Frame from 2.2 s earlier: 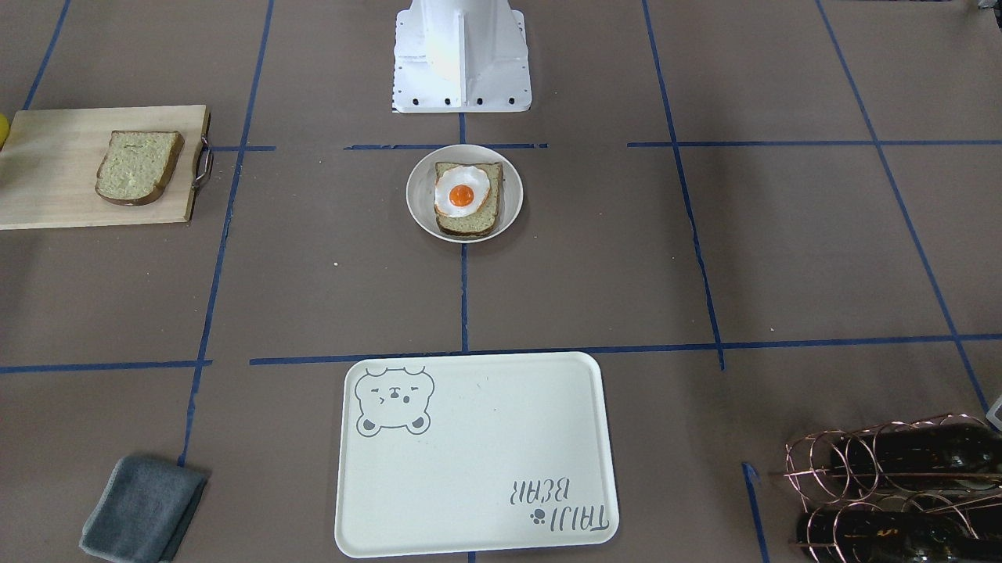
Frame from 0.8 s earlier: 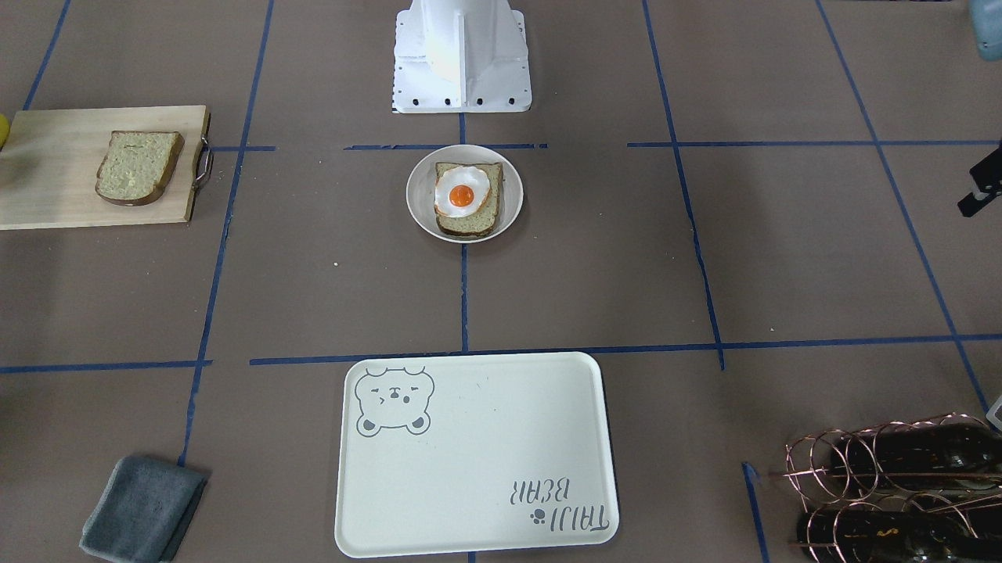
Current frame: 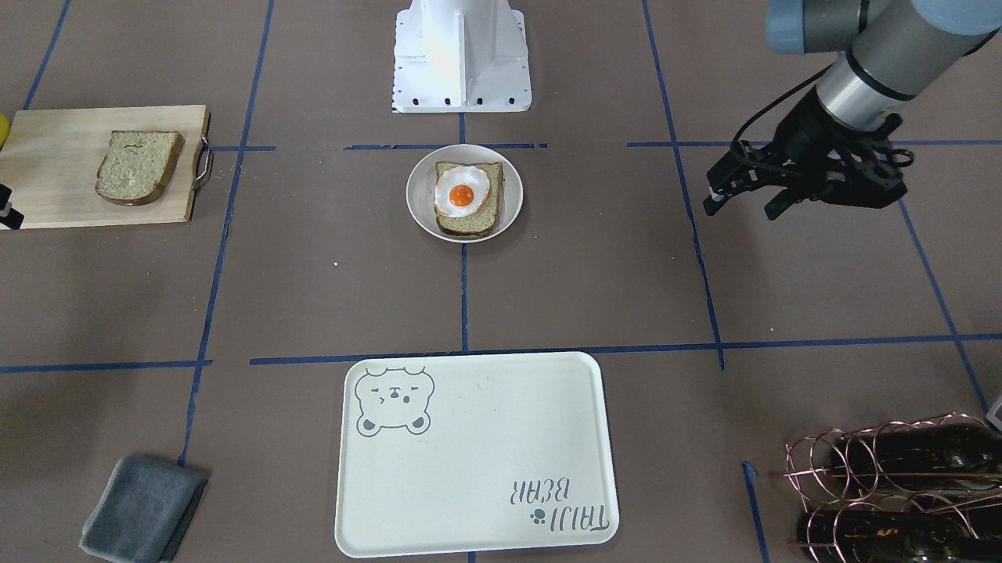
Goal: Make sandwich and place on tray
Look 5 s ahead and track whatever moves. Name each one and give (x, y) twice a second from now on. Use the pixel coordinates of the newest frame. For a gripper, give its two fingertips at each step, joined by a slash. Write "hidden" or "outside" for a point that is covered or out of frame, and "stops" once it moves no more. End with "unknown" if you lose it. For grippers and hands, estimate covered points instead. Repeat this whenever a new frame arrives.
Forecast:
plain bread slice: (138, 166) (138, 166) (138, 166) (138, 166) (138, 166) (138, 166) (138, 166) (139, 166) (145, 165) (150, 165) (190, 170)
robot's left gripper: (768, 216)/(711, 211) (653, 196)/(601, 194) (605, 178)/(555, 178) (593, 174)/(542, 174) stops
robot's right gripper: (15, 226)/outside (52, 203)/outside (74, 178)/(20, 183) (117, 168)/(66, 171) (117, 158)/(74, 161) (120, 160)/(84, 162) (122, 163)/(94, 165) (122, 165)/(102, 167) (117, 166)/(111, 166) (127, 161)/(121, 162) (136, 159)/(132, 160)

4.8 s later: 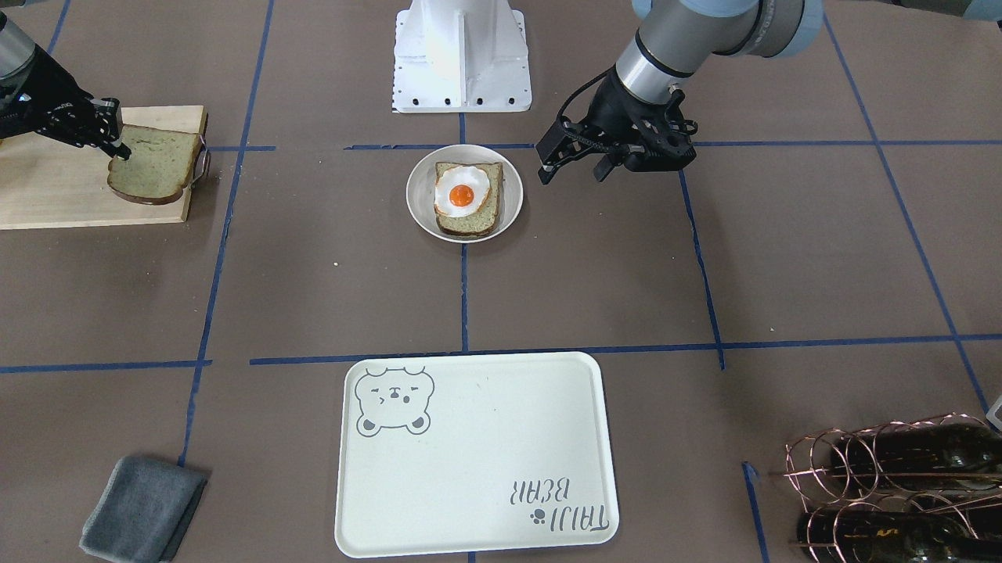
plain bread slice: (153, 164) (235, 176) (317, 188) (387, 193) (448, 191) (470, 191) stops
robot's left gripper: (594, 178)/(544, 179) (595, 179)/(545, 181) (596, 180)/(546, 182) (597, 182)/(547, 184) (597, 183)/(548, 186) (598, 185)/(548, 188) (594, 191)/(544, 195) (562, 191)/(523, 195) (541, 189)/(512, 192) (531, 189)/(510, 191) (524, 189)/(510, 190)
robot's right gripper: (128, 159)/(123, 159) (168, 167)/(164, 168) (273, 191)/(269, 192) (391, 183)/(387, 185) (442, 185)/(438, 187) (449, 187)/(444, 188) (451, 184)/(427, 192) (430, 181)/(380, 194) (404, 195)/(352, 204) (384, 201)/(331, 207) (381, 200)/(328, 206)

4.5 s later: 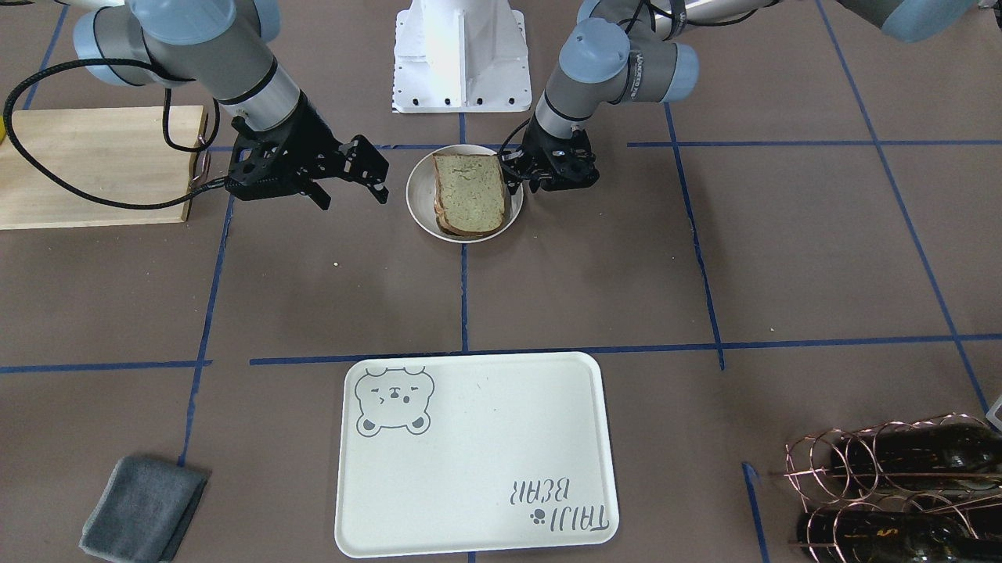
plain bread slice: (471, 192) (470, 193) (468, 193) (464, 196) (454, 202) (454, 263) (458, 354) (467, 400) (477, 429) (482, 442) (482, 442)
round white plate: (463, 192) (462, 193) (461, 193) (458, 195) (449, 201) (447, 262) (449, 354) (457, 400) (468, 430) (473, 444) (472, 444)
bread slice topped with egg: (467, 199) (465, 199) (464, 200) (461, 202) (452, 207) (450, 266) (452, 356) (460, 401) (470, 430) (474, 442) (473, 442)
robot's left gripper: (531, 189)/(510, 191) (524, 189)/(510, 190) (517, 187)/(507, 188) (508, 182)/(505, 182) (499, 177)/(496, 177) (486, 215)/(484, 216) (482, 300)/(480, 302) (511, 376)/(509, 378) (511, 390)/(510, 392) (503, 380)/(499, 385) (517, 370)/(509, 380)
robot's right gripper: (384, 201)/(331, 207) (381, 200)/(328, 206) (378, 201)/(325, 207) (366, 205)/(311, 209) (308, 200)/(245, 203) (222, 199)/(153, 207) (104, 215)/(28, 228) (37, 231)/outside (31, 231)/outside stops

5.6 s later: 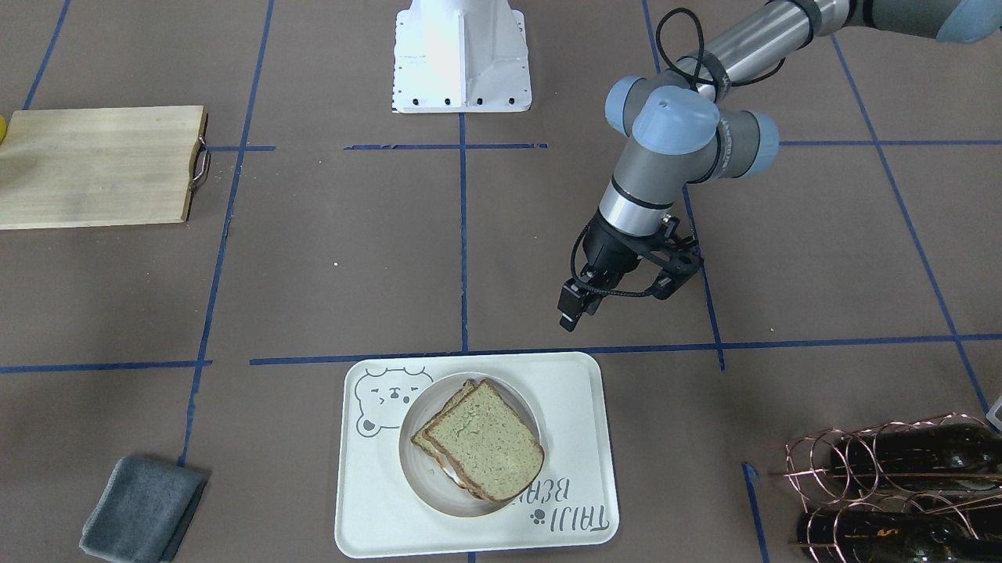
robot's left gripper: (582, 316)/(566, 328) (675, 256)/(626, 270) (834, 254)/(772, 257) outside/(951, 227) outside outside stops

